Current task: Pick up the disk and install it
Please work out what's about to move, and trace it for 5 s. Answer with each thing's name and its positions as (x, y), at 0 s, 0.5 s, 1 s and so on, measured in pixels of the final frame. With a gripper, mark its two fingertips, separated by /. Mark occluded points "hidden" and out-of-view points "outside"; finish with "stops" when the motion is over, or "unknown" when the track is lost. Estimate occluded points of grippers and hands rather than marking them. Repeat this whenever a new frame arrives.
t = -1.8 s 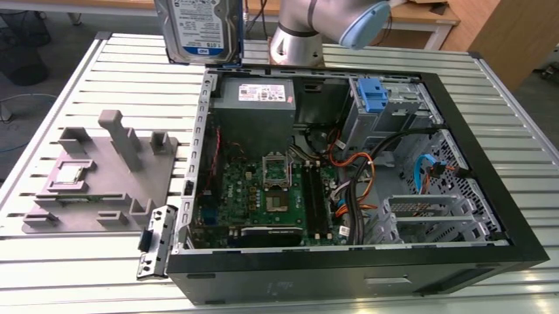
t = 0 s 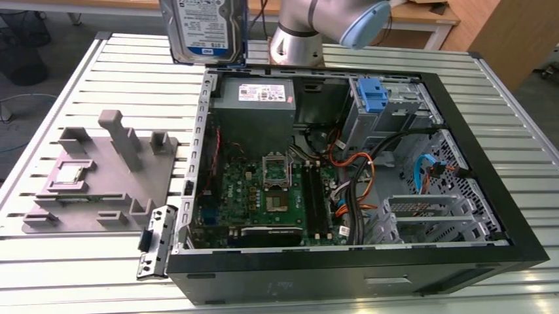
hard disk in blue caddy: (204, 16) (207, 16) (211, 16) (215, 16) (218, 16) (220, 16) (221, 16) (222, 16) stops

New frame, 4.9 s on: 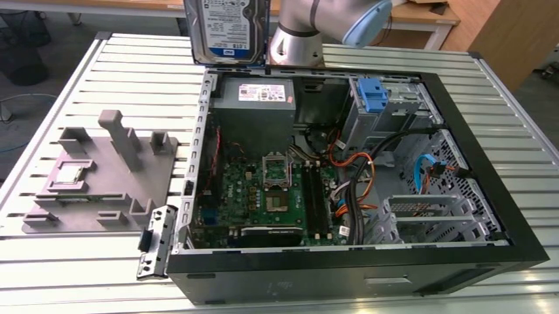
hard disk in blue caddy: (226, 16) (227, 16) (228, 16) (229, 16) (231, 16) (233, 16) (238, 17) (245, 17) (252, 17) (255, 17) (258, 17)

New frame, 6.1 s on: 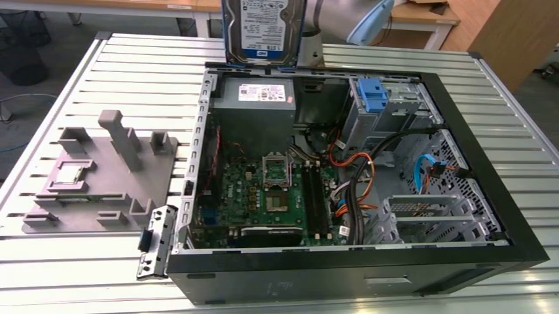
hard disk in blue caddy: (263, 17) (267, 17) (272, 17) (276, 18) (280, 18) (285, 18) (288, 18) (288, 18) (290, 18) (294, 18) (297, 18)

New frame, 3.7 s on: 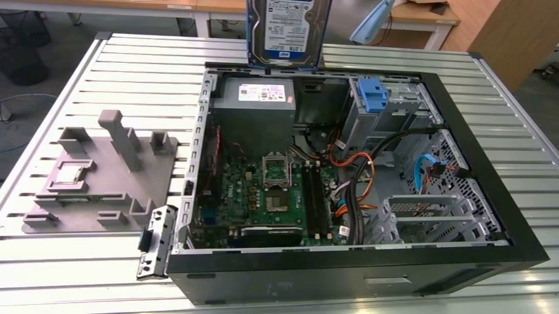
hard disk in blue caddy: (288, 18) (292, 18) (295, 18) (298, 18) (301, 19) (303, 19) (305, 20) (306, 21) (308, 22) stops

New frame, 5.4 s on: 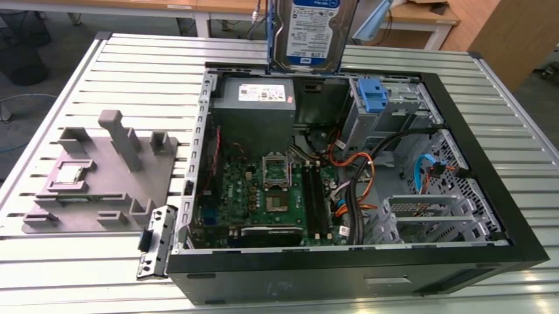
hard disk in blue caddy: (312, 24) (314, 25) (316, 26) (318, 28) (320, 32) (322, 37) (324, 40) (326, 44) (328, 48) (331, 53) (333, 59)
gripper: outside outside outside outside outside/(324, 0) outside/(327, 7) outside/(329, 11) (329, 3)/(331, 15) (331, 7)/(334, 20) (333, 13)/(336, 25) (336, 18)/(338, 31)

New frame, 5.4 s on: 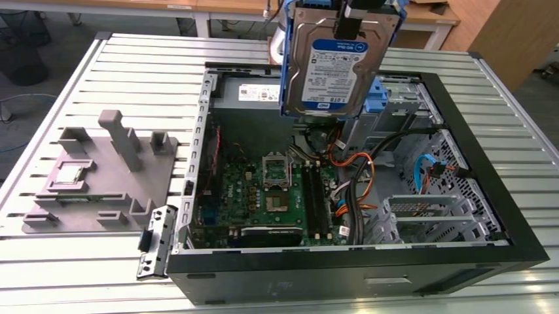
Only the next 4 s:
hard disk in blue caddy: (335, 63) (338, 67) (340, 71) (341, 75) (341, 75) (346, 75) (352, 76) (359, 76) (365, 76)
gripper: (337, 22)/(340, 36) (340, 27)/(343, 42) (342, 32)/(345, 47) (343, 36)/(346, 51) (343, 36)/(346, 51) (346, 36)/(350, 51) (353, 36)/(357, 51) (361, 36)/(366, 52) (368, 37)/(373, 52)

